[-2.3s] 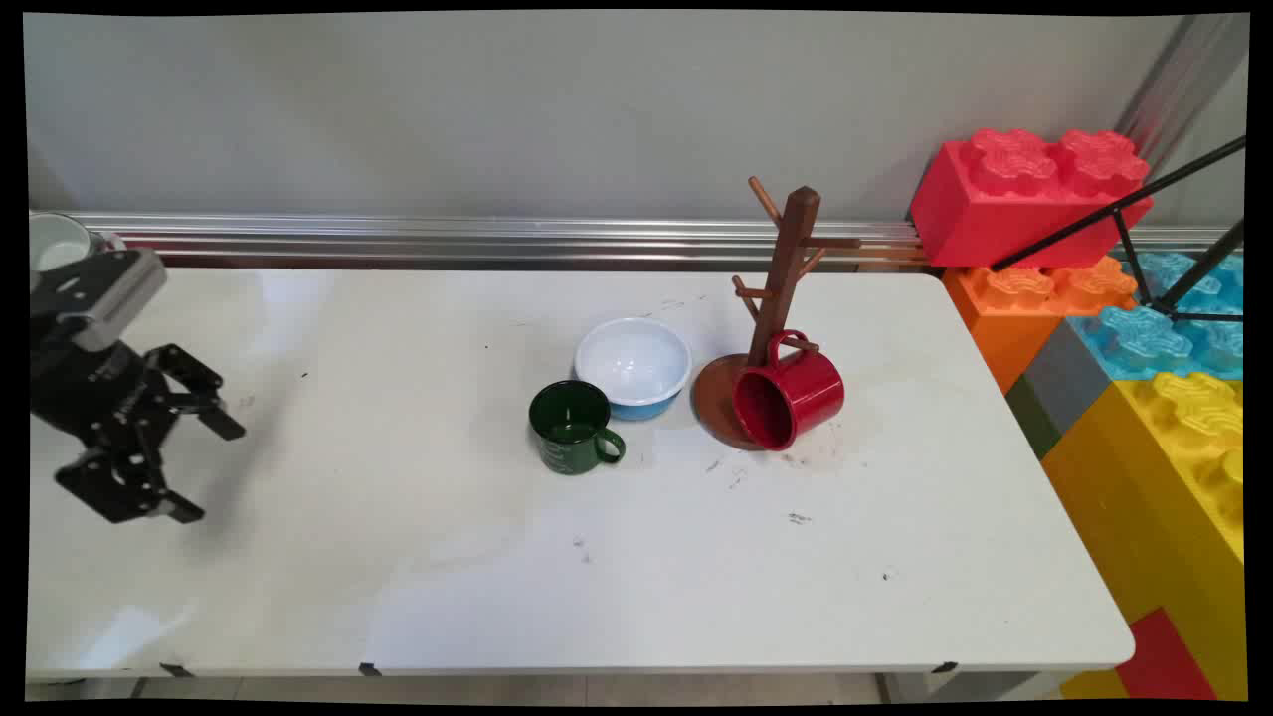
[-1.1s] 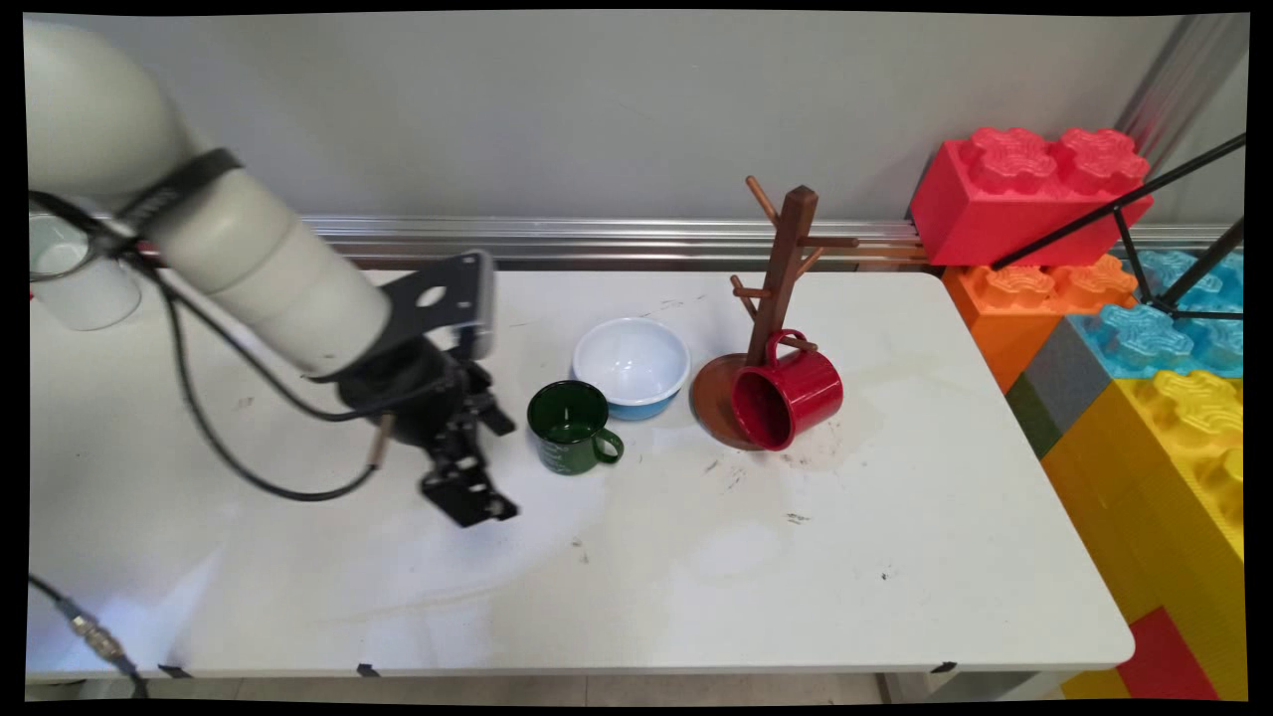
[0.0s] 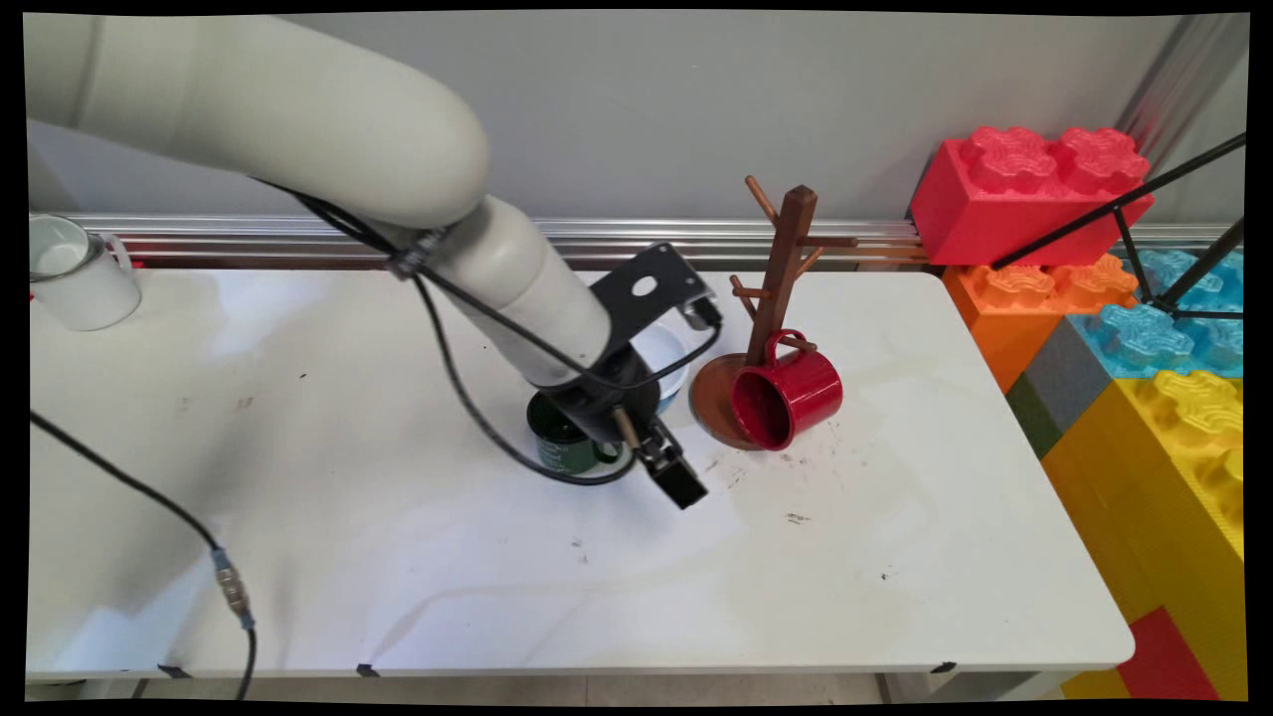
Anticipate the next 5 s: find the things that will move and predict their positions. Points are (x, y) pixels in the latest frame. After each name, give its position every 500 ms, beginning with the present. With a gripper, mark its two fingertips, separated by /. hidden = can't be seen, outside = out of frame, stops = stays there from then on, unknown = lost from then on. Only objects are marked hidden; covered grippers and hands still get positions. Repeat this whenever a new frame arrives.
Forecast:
gripper: (694, 499)/(668, 424) (735, 488)/(706, 417) (775, 478)/(743, 410) (803, 461)/(768, 399) (815, 448)/(779, 391) (814, 443)/(780, 390) (817, 436)/(783, 387) (824, 429)/(790, 384) (839, 420)/(804, 378) (848, 410)/(814, 374) (838, 404)/(816, 381)

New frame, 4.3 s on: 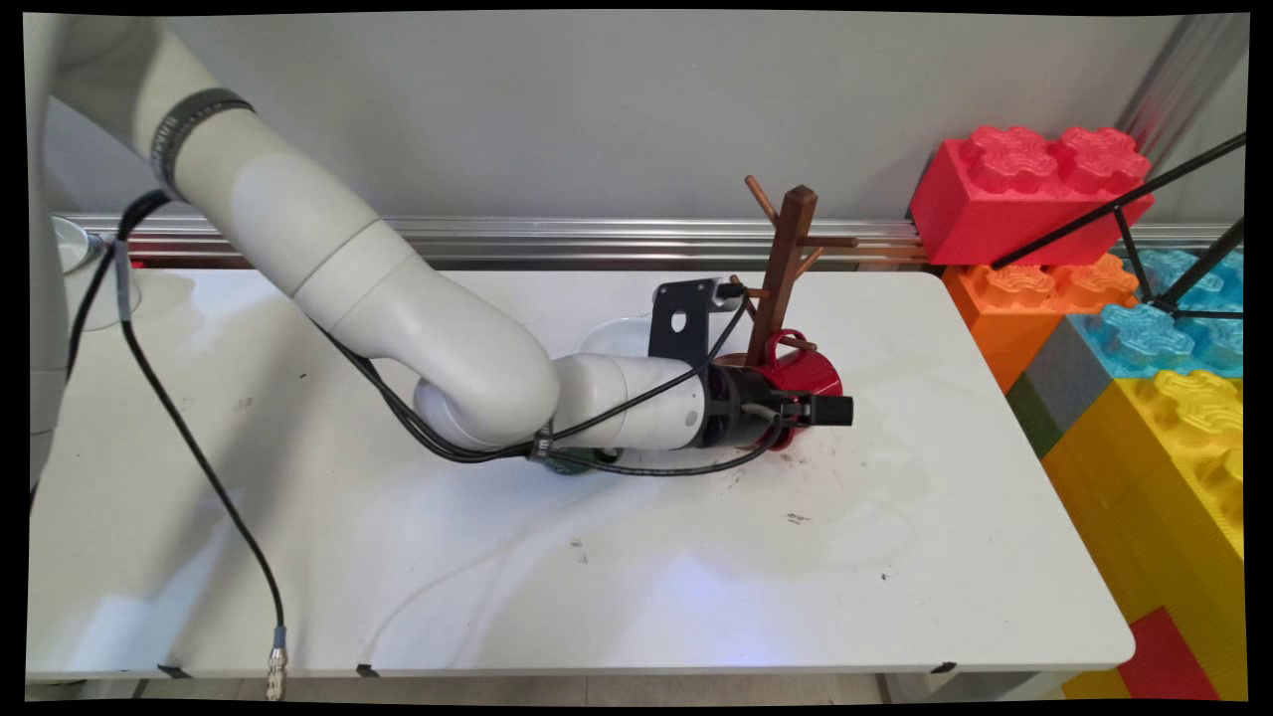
red mug: (788, 394) (789, 393) (789, 392) (784, 392) (786, 393) (807, 394) (827, 406) (834, 417) (817, 425) (800, 434) (780, 438)
gripper: (851, 412)/(814, 372) (841, 406)/(815, 379) (831, 400)/(817, 385) (824, 397)/(814, 387) (823, 399)/(814, 389) (845, 398)/(835, 388) (866, 411)/(856, 400) (873, 426)/(863, 414) (853, 445)/(845, 431) (833, 464)/(826, 449) (811, 475)/(806, 459)

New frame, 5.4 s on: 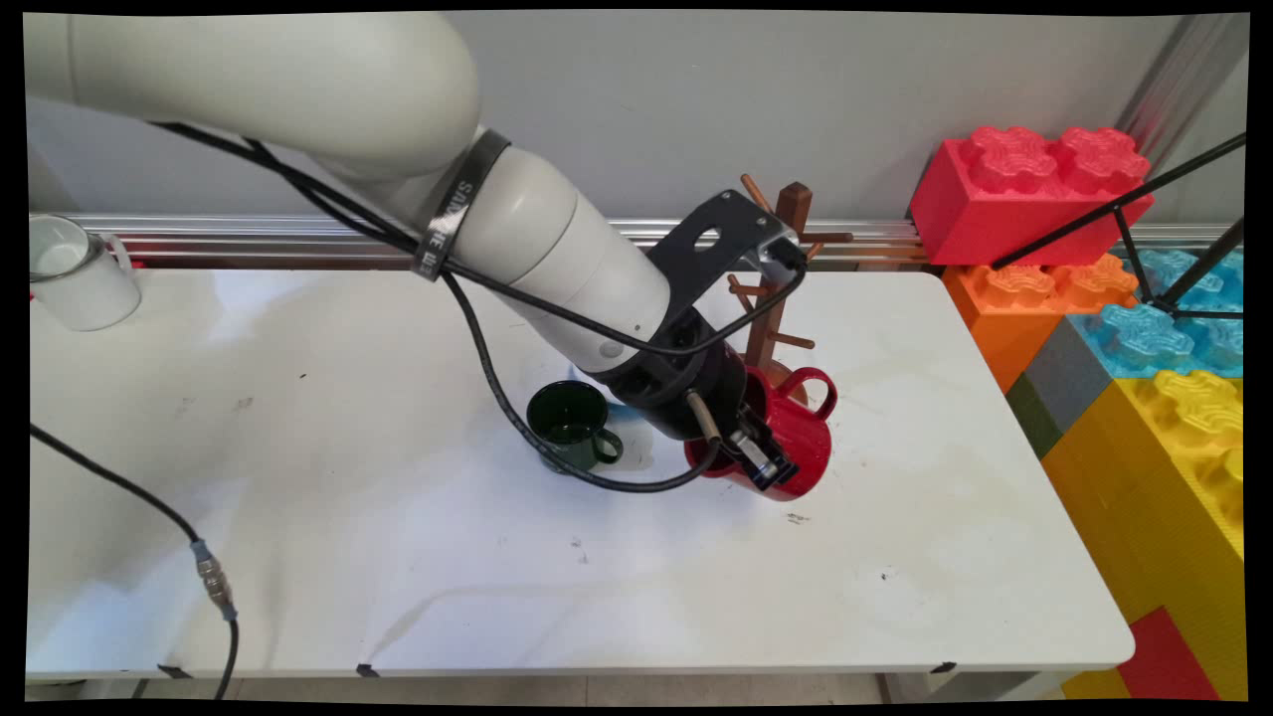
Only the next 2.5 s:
red mug: (762, 436) (735, 446) (713, 457) (691, 468) (669, 480) (665, 493)
gripper: (790, 475)/(786, 459) (750, 492)/(748, 474) (725, 504)/(723, 485) (703, 515)/(701, 496) (681, 526)/(679, 506) (683, 539)/(679, 520)

